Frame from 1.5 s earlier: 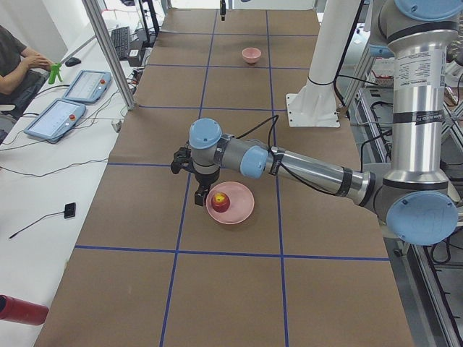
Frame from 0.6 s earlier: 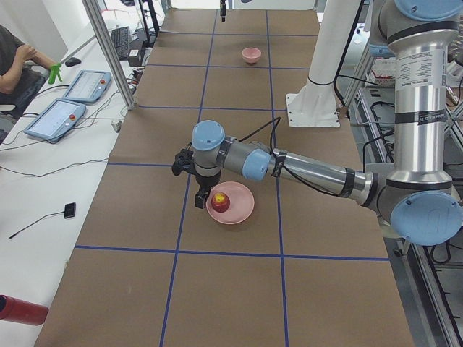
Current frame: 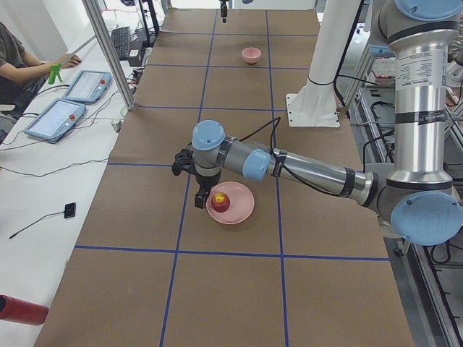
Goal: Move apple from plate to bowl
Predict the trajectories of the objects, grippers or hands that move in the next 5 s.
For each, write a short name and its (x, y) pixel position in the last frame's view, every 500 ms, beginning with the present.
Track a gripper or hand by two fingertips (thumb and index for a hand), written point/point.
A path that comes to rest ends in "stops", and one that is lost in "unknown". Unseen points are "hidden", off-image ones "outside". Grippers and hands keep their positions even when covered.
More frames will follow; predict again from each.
small pink bowl: (251, 55) (251, 55) (251, 55) (251, 55) (251, 55) (251, 55) (251, 55) (251, 55) (251, 54) (250, 52) (237, 58)
robot's right gripper: (224, 23)/(223, 18) (225, 24)/(223, 18) (225, 24)/(223, 19) (226, 24)/(224, 19) (227, 26)/(224, 21) (229, 27)/(226, 22) (238, 37)/(235, 32) (247, 50)/(245, 45) (253, 52)/(251, 47) (253, 50)/(252, 50) (241, 51)/(241, 50)

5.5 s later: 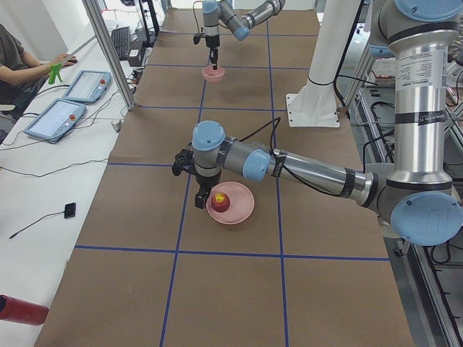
red and yellow apple: (221, 202) (221, 202) (221, 202) (221, 202) (221, 202) (221, 202) (221, 203) (220, 203) (220, 202) (218, 188) (216, 175)
small pink bowl: (213, 73) (206, 94) (206, 98) stops
green-handled reacher stick: (72, 56) (72, 56) (72, 56) (72, 56) (72, 56) (72, 56) (72, 56) (72, 56) (72, 55) (71, 50) (69, 45)
hand on the left: (55, 62)/(59, 66) (55, 62)/(59, 66) (53, 64)/(57, 67) (51, 66)/(55, 69) (49, 68)/(53, 70) (51, 66)/(55, 68) (53, 64)/(57, 67) (50, 65)/(54, 68) (44, 67)/(49, 70) (42, 63)/(47, 67) (39, 59)/(45, 64)
hand on the right: (70, 63)/(77, 59) (70, 63)/(77, 59) (64, 63)/(70, 60) (57, 62)/(62, 62) (51, 62)/(55, 63) (59, 63)/(65, 62) (67, 63)/(74, 62) (61, 63)/(67, 63) (46, 63)/(50, 65) (48, 64)/(53, 65) (49, 65)/(56, 64)
robot's left gripper: (203, 206)/(212, 185) (203, 205)/(212, 185) (203, 205)/(213, 184) (209, 200)/(218, 182) (211, 207)/(219, 189) (217, 208)/(223, 190) (219, 211)/(225, 193) (216, 212)/(222, 195) (216, 212)/(222, 195) (216, 209)/(222, 195) (215, 192)/(220, 177)
robot's right gripper: (219, 66)/(219, 65) (209, 89)/(209, 89) (210, 96)/(210, 96) (206, 87)/(210, 82) (209, 67)/(213, 62) (210, 64)/(214, 60) (211, 63)/(215, 59) (212, 62)/(216, 57) (212, 61)/(216, 57) (212, 61)/(216, 56) (215, 55)/(219, 51)

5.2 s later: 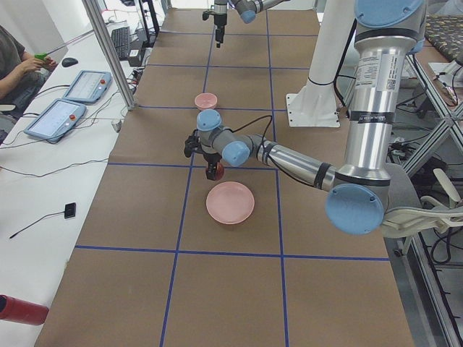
red and yellow apple: (216, 171) (214, 132) (211, 104) (207, 98) (203, 93) (205, 95) (205, 97) (206, 101) stops
hand on the left: (38, 58)/(45, 63) (41, 61)/(48, 67) (44, 64)/(51, 70) (44, 66)/(51, 71) stops
robot's left gripper: (213, 181)/(217, 166) (209, 138)/(211, 125) (211, 106)/(212, 96) (202, 93)/(203, 84) (204, 97)/(204, 89) (205, 99)/(205, 91) (205, 101)/(206, 93) (206, 102)/(206, 92) (207, 101)/(208, 91) (210, 129)/(215, 116) (196, 187)/(206, 169)
robot's right gripper: (218, 49)/(221, 45) (227, 33)/(227, 28) stops

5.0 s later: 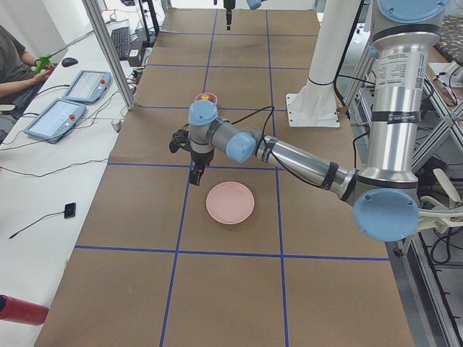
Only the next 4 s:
robot's left gripper: (196, 191)/(205, 172) (194, 219)/(204, 198) (192, 216)/(202, 195) (193, 207)/(203, 186) (193, 200)/(205, 180) (198, 204)/(209, 183) stops

